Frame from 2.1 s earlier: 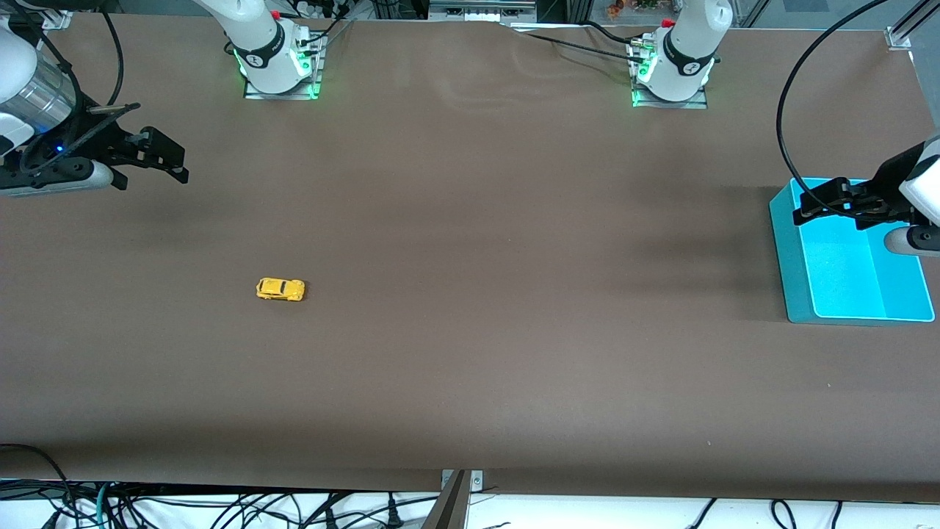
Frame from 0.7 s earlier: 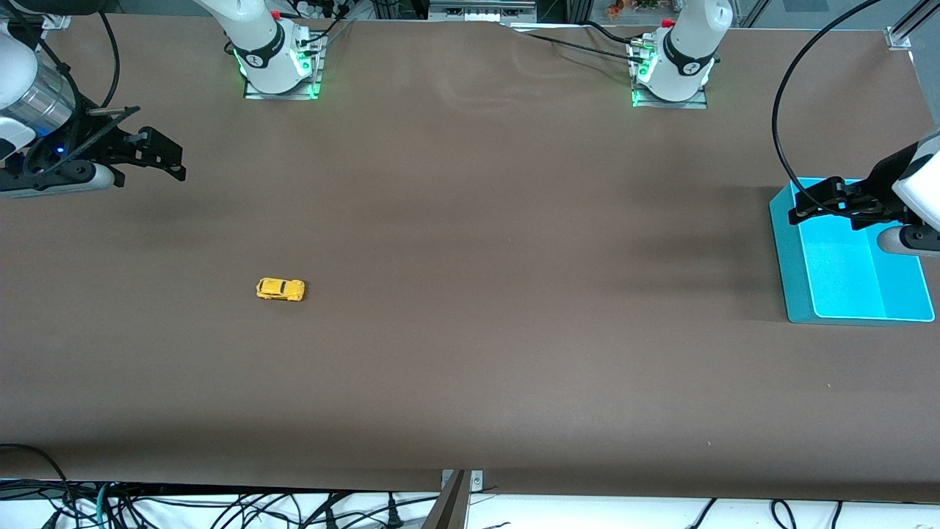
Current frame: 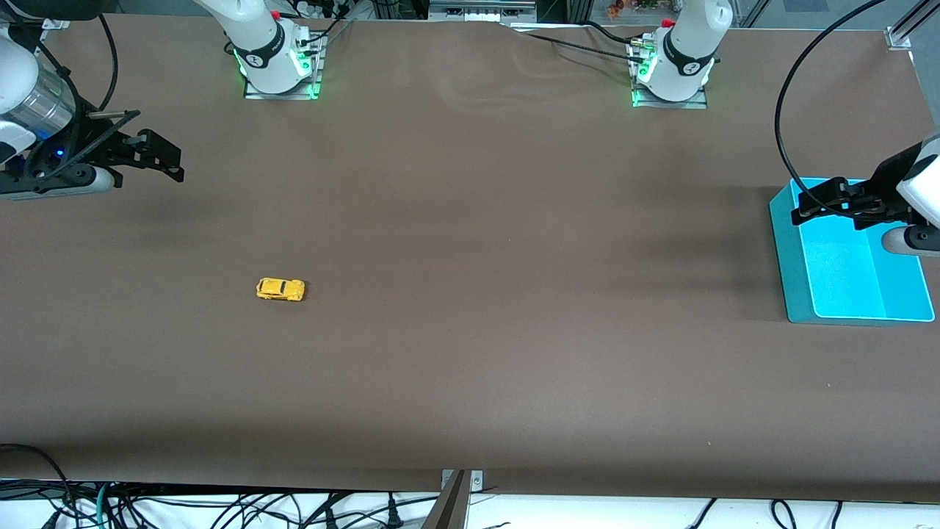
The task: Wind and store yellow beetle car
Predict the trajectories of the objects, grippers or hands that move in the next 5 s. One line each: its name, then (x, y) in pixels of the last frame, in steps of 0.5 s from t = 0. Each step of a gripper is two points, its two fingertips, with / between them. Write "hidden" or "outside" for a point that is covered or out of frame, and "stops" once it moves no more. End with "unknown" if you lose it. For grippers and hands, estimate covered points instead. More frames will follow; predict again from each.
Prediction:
robot's left gripper: (796, 217)/(852, 222) (795, 217)/(852, 222) (796, 218)/(853, 222) (797, 213)/(854, 219) (791, 206)/(848, 212) (786, 197)/(843, 216) (787, 193)/(841, 222) (789, 190)/(839, 226) (798, 188)/(841, 233) (799, 189)/(831, 240) (800, 190)/(825, 243)
robot's right gripper: (123, 182)/(179, 177) (119, 182)/(176, 177) (122, 183)/(179, 178) (169, 203)/(222, 193) (220, 249)/(263, 223) (237, 278)/(262, 240) (258, 297)/(271, 259) (267, 307)/(278, 271) (276, 302)/(283, 277) (280, 298)/(285, 281) (286, 298)/(288, 281)

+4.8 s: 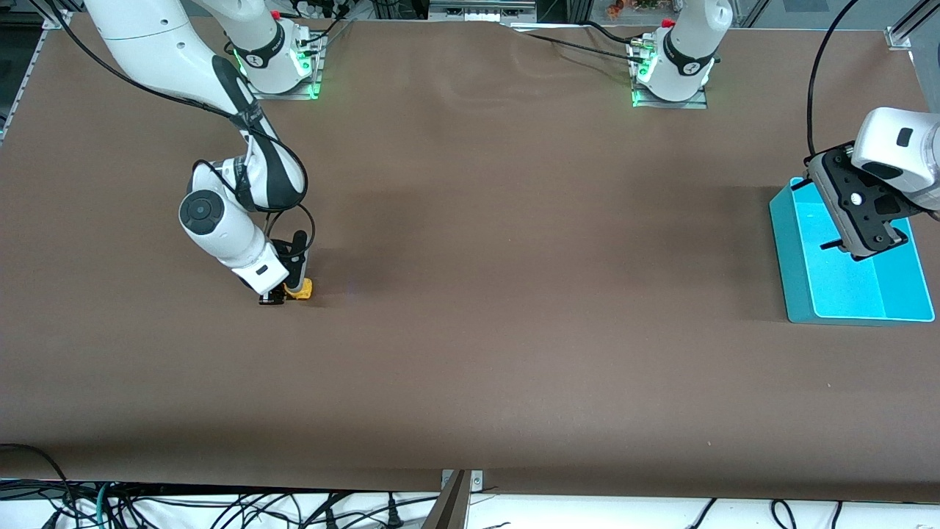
yellow beetle toy car: (288, 288) (279, 289) (245, 292) (213, 292) (213, 291) (336, 283) (476, 273) (611, 264) (704, 256) (743, 253) (749, 253)
robot's left gripper: (800, 190)/(826, 243) (795, 193)/(813, 247) (794, 196)/(805, 251) (792, 199)/(799, 254) (793, 199)/(800, 254) (791, 200)/(798, 255) (783, 208)/(789, 261) (769, 226)/(777, 274) (761, 202)/(768, 246) (749, 196)/(758, 237) (758, 203)/(769, 240)
robot's right gripper: (287, 298)/(290, 281) (278, 299)/(280, 282) (244, 302)/(246, 285) (211, 302)/(213, 285) (209, 302)/(212, 284) (213, 313)/(217, 275) (206, 314)/(214, 274) (157, 277)/(186, 235) (115, 239)/(165, 209) (100, 207)/(154, 193) (87, 204)/(143, 192)

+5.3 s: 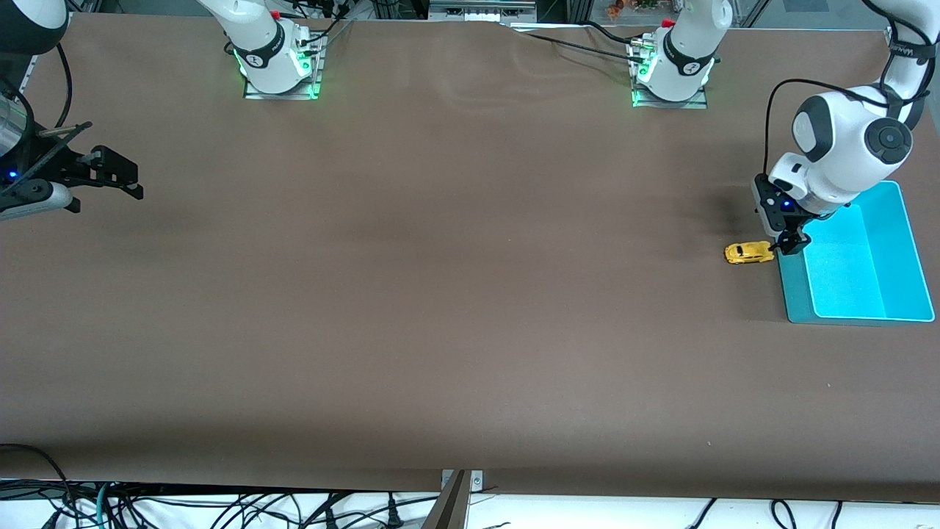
yellow beetle toy car: (749, 253) (749, 253) (749, 253) (749, 255) (750, 260) (759, 263) (787, 264) (815, 265) (829, 267) stops
robot's left gripper: (760, 214)/(773, 249) (755, 225)/(768, 259) (748, 234)/(760, 267) (744, 242)/(753, 267) (744, 252)/(749, 269) (765, 250)/(770, 270) (833, 245)/(838, 265) (838, 254)/(841, 272) (820, 260)/(823, 278) (825, 247)/(831, 284) (828, 223)/(846, 263)

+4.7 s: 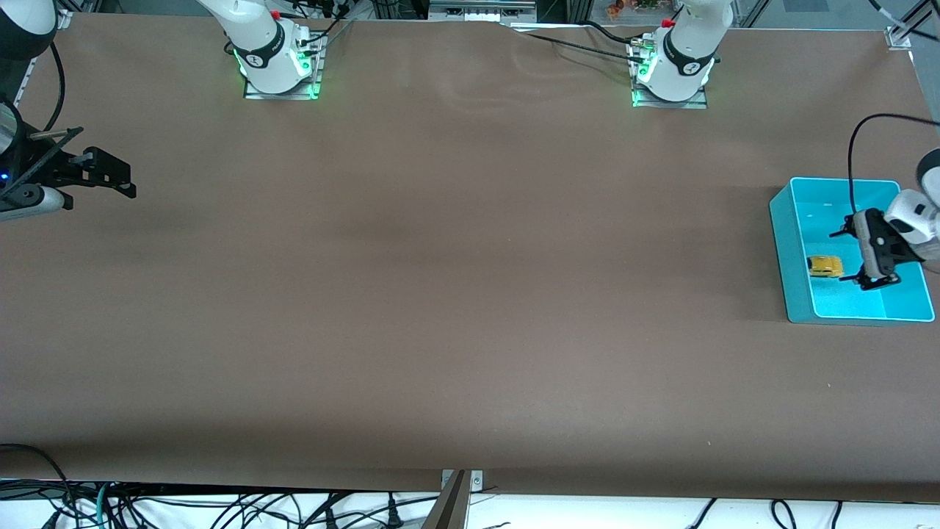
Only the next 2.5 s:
robot's left gripper: (833, 238)/(842, 278) (818, 217)/(841, 259) (767, 216)/(804, 254) (755, 215)/(805, 236) (750, 201)/(804, 209) (753, 198)/(810, 206)

